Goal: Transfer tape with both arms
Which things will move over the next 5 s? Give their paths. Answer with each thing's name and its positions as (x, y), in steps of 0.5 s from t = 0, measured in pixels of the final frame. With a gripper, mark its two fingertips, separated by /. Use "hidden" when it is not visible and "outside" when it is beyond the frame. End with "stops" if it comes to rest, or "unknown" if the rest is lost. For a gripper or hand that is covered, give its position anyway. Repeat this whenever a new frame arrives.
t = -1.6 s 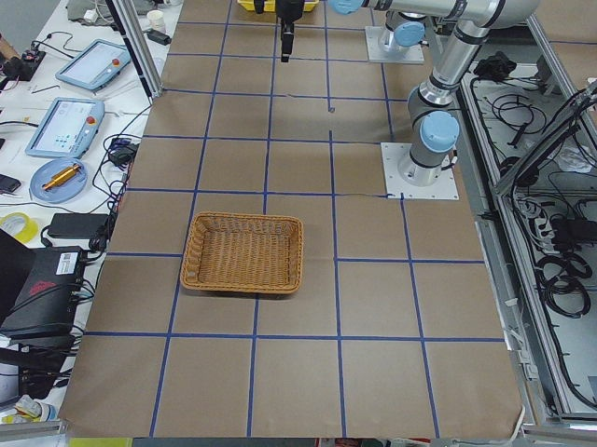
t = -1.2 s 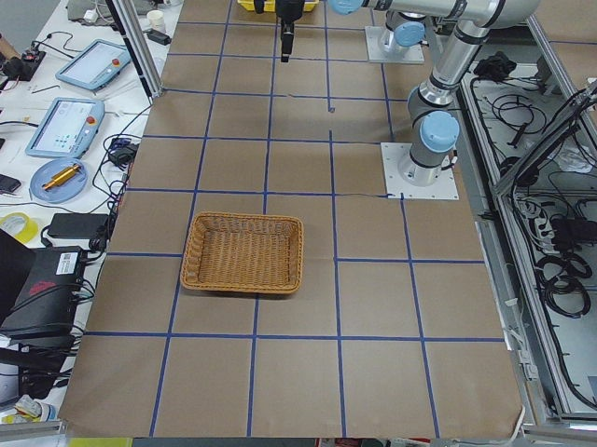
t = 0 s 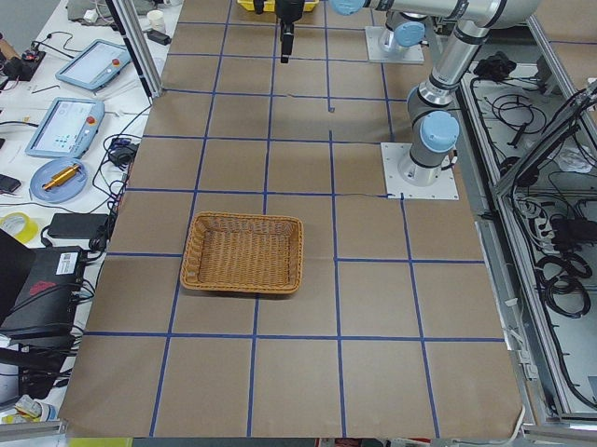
robot's right gripper: outside outside outside outside outside outside (277, 1)/outside (278, 3)/outside outside outside (266, 11)/(268, 9)

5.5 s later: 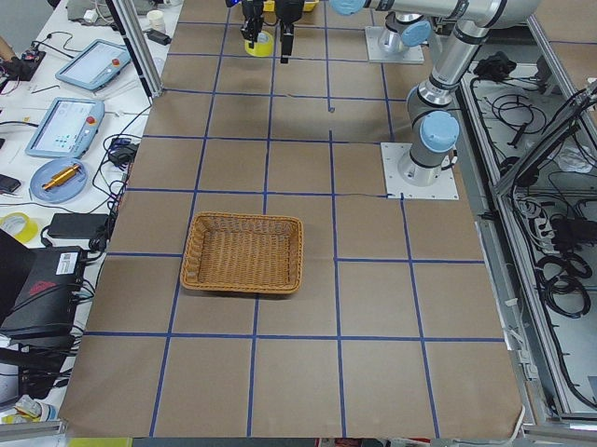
yellow tape roll: (259, 44) (252, 65) (246, 82) (246, 86) (246, 90) (245, 92) (245, 92) (244, 90) (228, 88) (230, 126) (235, 167)
robot's left gripper: (284, 64)/(284, 45) (284, 65)/(283, 46) (284, 66)/(283, 46) (287, 79)/(284, 59) (285, 94)/(271, 78) (270, 96)/(253, 82) (261, 95)/(245, 84) (256, 95)/(252, 92) (238, 96)/(235, 92) (227, 128)/(226, 123) (229, 178)/(231, 173)
robot's right gripper: (253, 53)/(255, 51) (243, 78)/(246, 76) (240, 89)/(243, 87) (239, 88)/(247, 82) (248, 46)/(255, 35) (274, 13)/(277, 1) (283, 6)/outside (285, 1)/outside outside stops

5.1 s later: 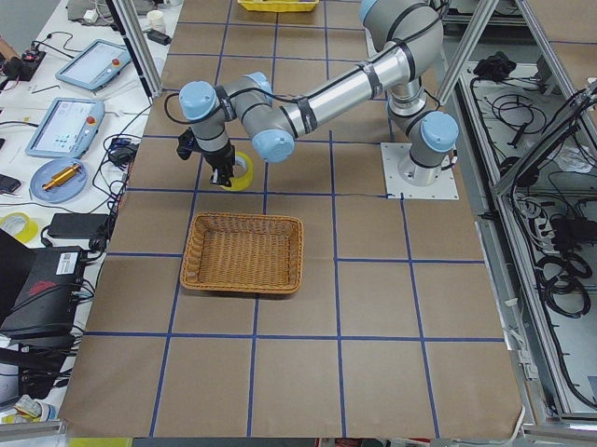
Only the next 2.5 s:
yellow tape roll: (235, 171) (238, 201) (240, 230) (243, 256) stops
robot's left gripper: (230, 184)/(232, 179) (236, 229)/(239, 223) (243, 252)/(248, 243) (237, 232)/(249, 210) (236, 142)/(242, 120) (255, 76)/(255, 57)

